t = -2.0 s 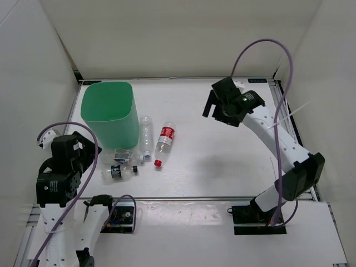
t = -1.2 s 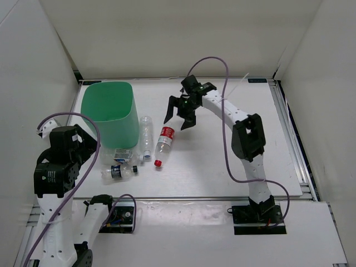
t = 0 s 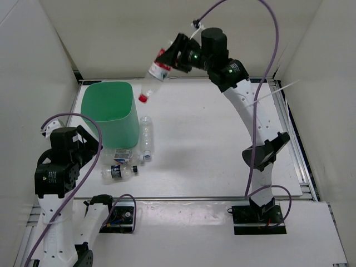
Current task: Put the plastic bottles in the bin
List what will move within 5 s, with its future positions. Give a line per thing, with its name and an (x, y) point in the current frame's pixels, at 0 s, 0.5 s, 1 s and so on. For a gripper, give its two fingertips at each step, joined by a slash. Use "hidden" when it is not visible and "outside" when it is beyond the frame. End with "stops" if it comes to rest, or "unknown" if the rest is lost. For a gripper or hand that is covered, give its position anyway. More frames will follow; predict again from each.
red-label plastic bottle: (157, 70) (119, 105) hidden hidden hidden hidden hidden hidden hidden hidden hidden
clear unlabelled plastic bottle: (146, 137) (146, 137) (146, 137) (145, 138) (147, 139) (162, 135) (137, 73) (116, 94) (99, 115) stops
small black-capped plastic bottle: (118, 172) (118, 172) (118, 172) (118, 172) (118, 174) (118, 174) (118, 174) (118, 174) (118, 173) (110, 163) (90, 139)
white-capped bottle with blue and white label: (121, 156) (121, 156) (121, 156) (119, 156) (113, 156) stops
robot's left gripper: (77, 159)/(96, 144) (77, 157)/(97, 144) (79, 159)/(98, 145) (80, 163)/(96, 147) (82, 168)/(99, 152) (83, 171)/(99, 154) (89, 178)/(101, 159) (93, 179)/(104, 161) (105, 187)/(111, 168) (110, 185)/(113, 171) (84, 152)/(86, 136)
robot's right gripper: (156, 60)/(165, 65) (113, 89)/(131, 83) (166, 60)/(182, 63) (149, 125)/(162, 130) (137, 137)/(150, 141) (155, 138)/(162, 141) (137, 66)/(147, 66) (116, 98)/(133, 89) (136, 80)/(158, 70) (145, 101)/(165, 90) (152, 104)/(173, 95)

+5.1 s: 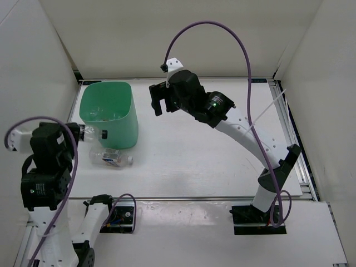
small black-capped plastic bottle: (85, 133) (101, 111) hidden hidden hidden hidden hidden hidden hidden hidden hidden
white-capped bottle with blue and white label: (111, 157) (111, 157) (111, 157) (111, 157) (111, 157) (111, 157) (112, 159) (111, 160) (92, 133) (84, 99) (111, 102)
robot's left gripper: (71, 139)/(74, 123) (69, 104)/(83, 86) (74, 150)/(80, 129) (104, 169)/(107, 151) (111, 166)/(113, 149) (112, 168)/(113, 151) (109, 167)/(111, 150) (116, 165)/(118, 154) (97, 141)/(100, 129) (76, 96)/(86, 86) (72, 85)/(92, 72)
robot's right gripper: (153, 104)/(174, 96) (156, 104)/(177, 97) (163, 111)/(184, 105) (168, 117)/(189, 110) (182, 118)/(202, 112) (187, 122)/(206, 116) (188, 124)/(207, 118) (189, 126)/(207, 121) (187, 127)/(206, 122) (184, 128)/(202, 124) (189, 123)/(207, 121)

